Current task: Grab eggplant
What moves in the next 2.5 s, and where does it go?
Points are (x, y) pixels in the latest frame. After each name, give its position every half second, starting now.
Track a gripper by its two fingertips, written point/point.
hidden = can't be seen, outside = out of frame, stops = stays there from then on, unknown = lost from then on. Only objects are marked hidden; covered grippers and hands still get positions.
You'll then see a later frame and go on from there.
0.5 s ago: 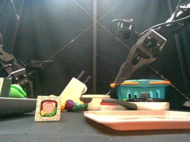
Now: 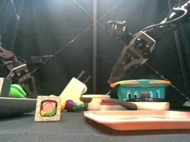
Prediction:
left gripper: (36, 98)/(33, 100) (43, 74)/(41, 83) (44, 45)/(48, 59) (30, 36)/(41, 54) (26, 29)/(39, 49) (26, 29)/(39, 49)
right gripper: (109, 83)/(111, 84) (92, 71)/(94, 79) (73, 88)/(81, 92) (71, 100)/(79, 101) (72, 107)/(79, 105) (70, 111)/(75, 107)

